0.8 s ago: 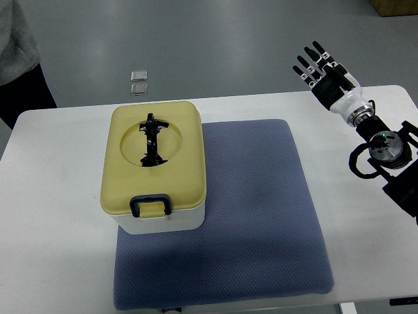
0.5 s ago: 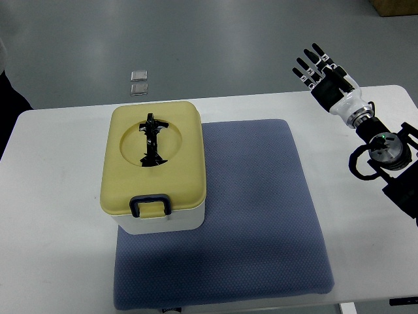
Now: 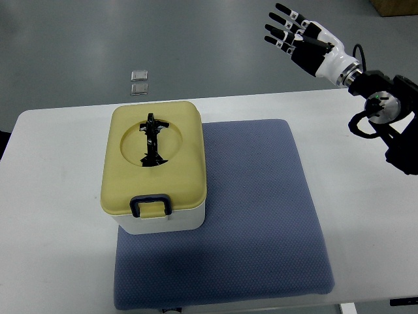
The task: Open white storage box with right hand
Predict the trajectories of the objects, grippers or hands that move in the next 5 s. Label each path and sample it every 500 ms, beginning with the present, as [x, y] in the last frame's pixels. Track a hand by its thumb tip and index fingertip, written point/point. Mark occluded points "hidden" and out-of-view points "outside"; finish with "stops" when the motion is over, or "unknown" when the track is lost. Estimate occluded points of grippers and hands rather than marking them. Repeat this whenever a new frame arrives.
yellow lid with black handle: [154, 158] [154, 158] [154, 158] [154, 158] [154, 158] [153, 155] [152, 147] [150, 139] [187, 102] [274, 91] [299, 124]
black and white robot hand: [297, 39]/[277, 5] [244, 71]/[211, 28] [195, 103]/[151, 54] [179, 131]/[132, 86] [173, 145]/[126, 102] [160, 143]/[117, 105] [155, 127]/[121, 103] [151, 111]/[126, 101] [194, 65]/[172, 61] [280, 57]/[260, 52] [303, 96]/[286, 92]

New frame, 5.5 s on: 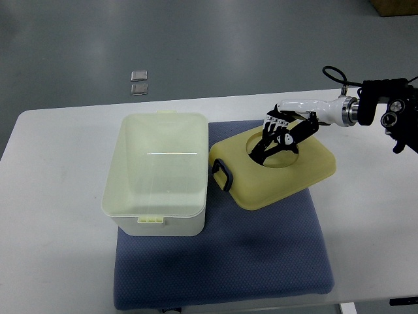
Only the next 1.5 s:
yellow lid with black handle: [272, 165] [268, 177] [266, 181] [266, 181]
black and white robot hand: [279, 141]/[265, 139] [272, 160]/[251, 143] [273, 142]/[254, 102] [271, 95]/[263, 50]

